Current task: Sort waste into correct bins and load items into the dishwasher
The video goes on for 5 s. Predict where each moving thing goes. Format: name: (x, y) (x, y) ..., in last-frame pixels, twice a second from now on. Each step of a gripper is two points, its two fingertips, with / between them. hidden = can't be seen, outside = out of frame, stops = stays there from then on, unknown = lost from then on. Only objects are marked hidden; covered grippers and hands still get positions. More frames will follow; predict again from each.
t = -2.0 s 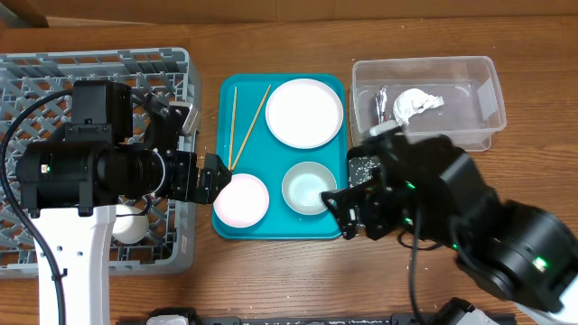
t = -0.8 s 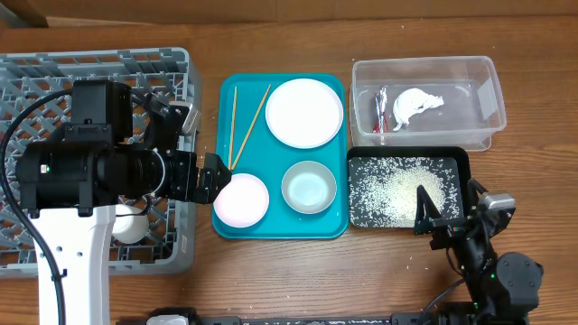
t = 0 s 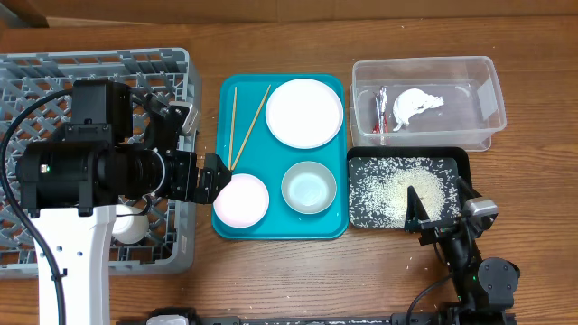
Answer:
wooden chopstick: (233, 128) (233, 128) (233, 128) (232, 130) (229, 135) (230, 136) (220, 138) (176, 138) (154, 136) hidden hidden
robot's left gripper: (182, 170)/(229, 177) (199, 133)/(243, 137) (259, 123)/(280, 125) (229, 131)/(255, 129) (224, 128)/(231, 127) (231, 133)/(231, 133) (218, 136)/(218, 136) (172, 127)/(172, 127) (156, 125)/(156, 125) (155, 124)/(168, 123) (205, 108)/(213, 107)

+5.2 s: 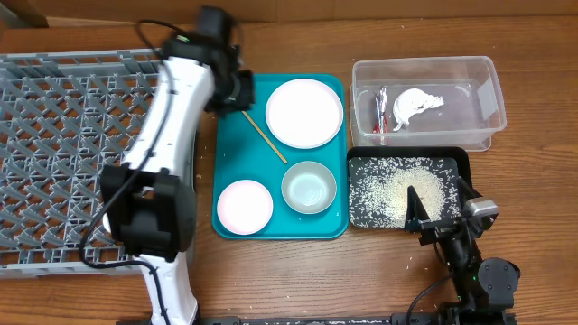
wooden chopstick: (256, 127) (256, 127) (256, 127) (255, 131) (253, 142) (244, 149) (253, 143) (262, 137) (272, 135) stops
robot's left gripper: (239, 108)/(250, 106) (234, 127)/(241, 122) (244, 135)/(249, 130) (249, 123)/(255, 118) (249, 138)/(254, 134) (236, 147)/(236, 147) (218, 104)/(228, 102) (233, 160)/(244, 157) (245, 151)/(255, 147) (248, 118)/(263, 113) (248, 121)/(262, 117)

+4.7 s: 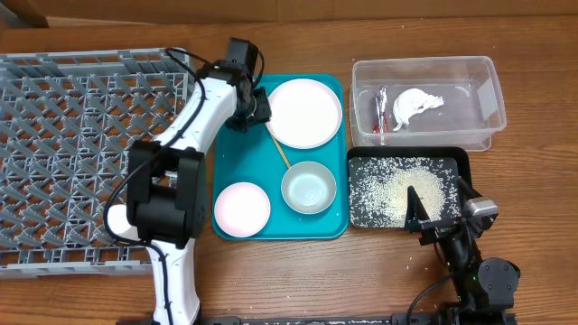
wooden chopstick: (272, 133) (272, 133) (260, 144) (244, 143) (240, 80) (211, 62) (204, 63) stops
robot's left gripper: (250, 122)/(264, 118) (248, 117)/(263, 112) (253, 123)/(259, 120) (237, 131)/(238, 131) (212, 92)/(212, 92) (205, 82)/(230, 83) (191, 84)/(212, 85) (76, 81)/(124, 68) (157, 55)/(208, 53) (204, 68)/(227, 66) (200, 84)/(216, 83)

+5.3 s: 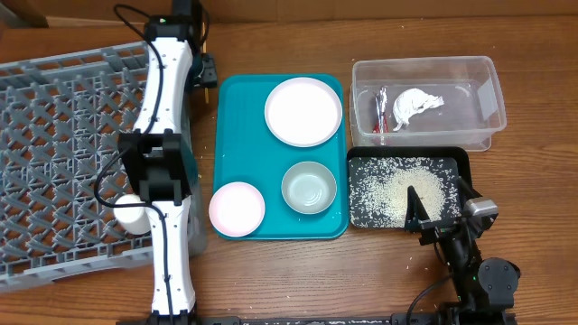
wooden chopstick: (204, 63) (204, 63) (204, 63) (204, 63) (203, 64) (201, 61) (199, 58) (183, 68) (168, 101) (170, 125) hidden
robot's left gripper: (187, 89)/(207, 86) (199, 73)/(218, 69) (202, 73)/(219, 69) (199, 86)/(213, 83) (206, 88)/(206, 87) (205, 92)/(206, 92) (199, 76)/(199, 76) (184, 82)/(184, 82) (170, 118)/(170, 118) (166, 131)/(168, 131) (144, 122)/(166, 120)

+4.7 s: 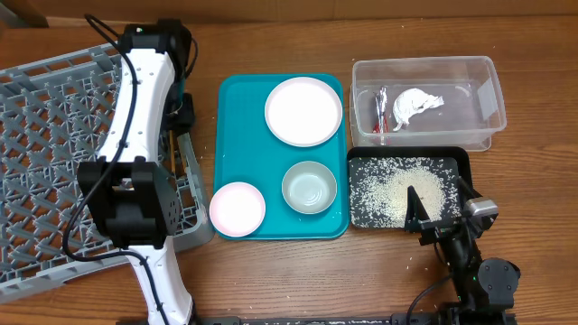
grey plastic dish rack: (92, 166) (92, 166) (93, 166) (93, 167) (94, 168) (95, 150) (98, 123) stops
white cup: hidden (142, 207) (143, 207) (145, 206) (147, 206) (142, 194) hidden (136, 178) hidden (136, 178) (136, 178)
robot's left gripper: (154, 137)/(174, 137) (123, 122)/(148, 117) (154, 154)/(173, 146) (178, 164)/(189, 159) (190, 162)/(192, 161) (189, 154)/(191, 154) (192, 148)/(193, 148) (177, 149)/(198, 150) (162, 160)/(185, 158) (219, 162)/(262, 166) (285, 176)/(301, 178)

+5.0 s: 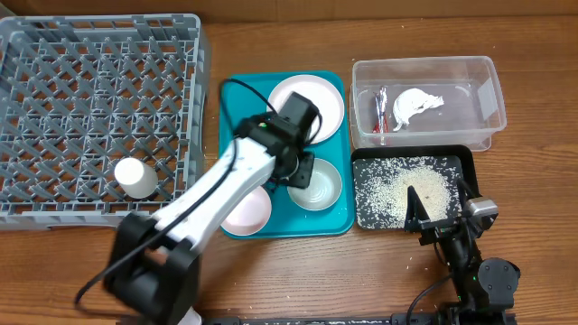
pale grey bowl: (314, 184) (314, 184) (306, 187) (267, 119) (222, 75) (186, 79) (150, 83) (163, 95) hidden (172, 110) (172, 110)
robot's left gripper: (285, 176)/(301, 178) (287, 188)/(292, 189) (289, 180)/(289, 180) (246, 129)/(246, 129) (149, 67)/(149, 67) (118, 80)/(118, 80) (140, 88)/(140, 88) (151, 114)/(157, 116) (200, 126)/(231, 123) (248, 197)/(260, 198) (279, 208)/(279, 208)

